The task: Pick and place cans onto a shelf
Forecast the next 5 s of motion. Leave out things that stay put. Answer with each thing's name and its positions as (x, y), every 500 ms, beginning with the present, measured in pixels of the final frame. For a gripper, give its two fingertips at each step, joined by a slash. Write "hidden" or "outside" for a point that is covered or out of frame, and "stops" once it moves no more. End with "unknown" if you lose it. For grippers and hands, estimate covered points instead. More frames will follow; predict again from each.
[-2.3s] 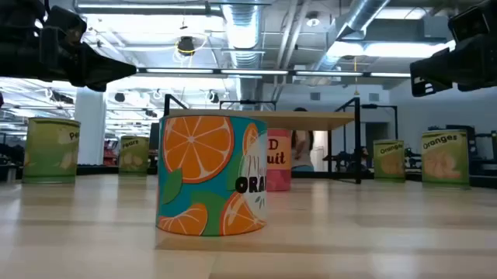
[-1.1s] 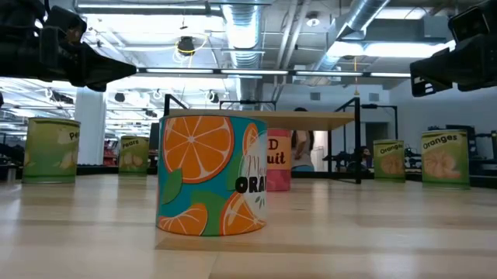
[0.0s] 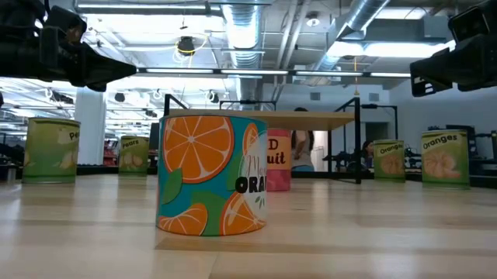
green oranges can: (445, 159) (445, 159) (445, 159) (445, 159) (445, 159) (445, 159) (445, 159) (445, 158) (442, 153) (440, 148) (407, 102)
robot's right gripper: (415, 71)/(409, 73) (415, 72)/(409, 73) (413, 42)/(408, 44) (419, 3)/(413, 6) (379, 19)/(379, 20) (391, 82)/(392, 82) (428, 114)/(430, 115) (440, 138)/(445, 137) (442, 139)/(443, 139) (432, 122)/(432, 122) (427, 81)/(427, 82)

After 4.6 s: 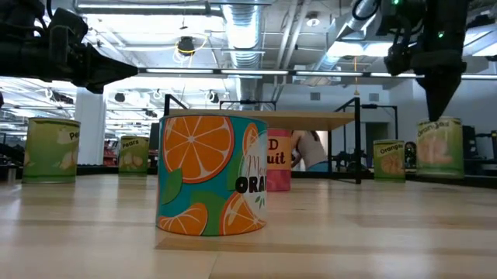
green oranges can: (440, 147) (399, 90) (321, 65) (307, 90) (311, 98) stops
robot's right gripper: (437, 119)/(437, 119) (412, 62)/(412, 62) (321, 29)/(321, 29) (310, 75)/(310, 75) (322, 83)/(322, 83) (321, 82)/(321, 82) (318, 82)/(316, 82) (310, 69)/(308, 68) (322, 62)/(322, 62) (320, 42)/(320, 42) (317, 63)/(317, 64)

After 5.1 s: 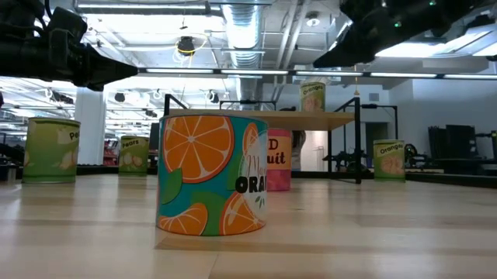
green pears can: (134, 156) (134, 156) (134, 156) (134, 156) (134, 156) (134, 156) (134, 156) (132, 156) (131, 141) (137, 103) (166, 67)
robot's left gripper: (137, 74)/(137, 74) (137, 74)/(137, 74) (138, 80)/(138, 80) (141, 87)/(141, 87) (143, 95)/(143, 95) (137, 123)/(137, 124) (133, 138)/(134, 143) (134, 138)/(134, 140) (128, 135)/(128, 135) (131, 96)/(131, 96) (160, 39)/(160, 39)
robot's right gripper: (311, 64)/(311, 65) (278, 47)/(278, 49) (255, 31)/(255, 31) (264, 35)/(264, 36) (303, 20)/(303, 20) (307, 21)/(307, 21) (309, 17)/(309, 17) stops

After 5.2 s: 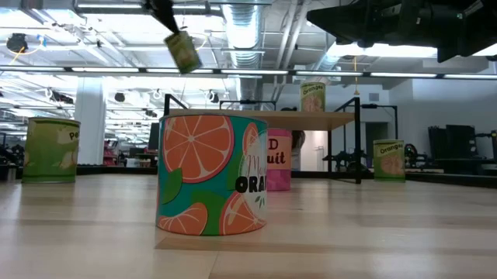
green pears can: (183, 53) (239, 74) (255, 90) (261, 96) (259, 96) (257, 96) (257, 96) (260, 96) (265, 95) (269, 94) (269, 94)
robot's left gripper: (180, 37)/(180, 37) (234, 57)/(234, 57) (254, 79)/(254, 79) (257, 78)/(257, 78) (259, 76)/(259, 77) (243, 41)/(242, 41) (228, 86)/(228, 86) (239, 101)/(239, 101) (251, 93)/(251, 93) (257, 81)/(257, 81) (216, 52)/(216, 52)
robot's right gripper: (309, 16)/(308, 16) (309, 18)/(308, 18) (309, 20)/(308, 20) (309, 20)/(308, 20) (309, 20)/(308, 21) (309, 24)/(308, 25) (310, 20)/(310, 20) (309, 21)/(309, 21) (299, 26)/(299, 26) (260, 59)/(260, 59) (245, 83)/(245, 83)

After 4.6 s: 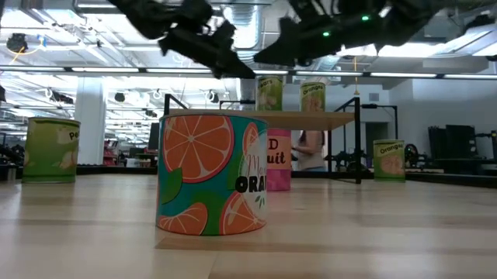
green pears can: (269, 94) (269, 94) (272, 94) (274, 95) (277, 97) stops
robot's left gripper: (252, 76)/(252, 76) (209, 50)/(209, 50) (193, 66)/(193, 66) (193, 62)/(193, 62) (193, 63)/(193, 63) (193, 63)/(193, 63) (193, 63)/(193, 63) (192, 69)/(192, 69) stops
robot's right gripper: (253, 60)/(253, 60) (246, 88)/(247, 88) (257, 101)/(258, 101) (265, 107)/(266, 107) (268, 99)/(268, 99) (283, 96)/(283, 95) (286, 97)/(286, 97) (280, 76)/(280, 76) (266, 78)/(267, 80) (272, 128)/(269, 127) (270, 139)/(269, 137)

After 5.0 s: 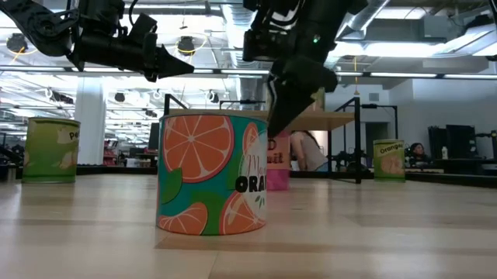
pink mixed fruit can: (268, 160) (254, 129) (250, 99) (249, 76) (243, 78) (243, 87) (243, 94) stops
robot's right gripper: (270, 139)/(269, 137) (255, 104)/(254, 103) (239, 31)/(239, 31) (255, 58)/(254, 59) (250, 60)/(250, 60) (247, 72)/(247, 72) (248, 77)/(247, 77) (246, 74)/(245, 74) (254, 67)/(254, 67) (242, 65)/(242, 65) (230, 89)/(230, 89)

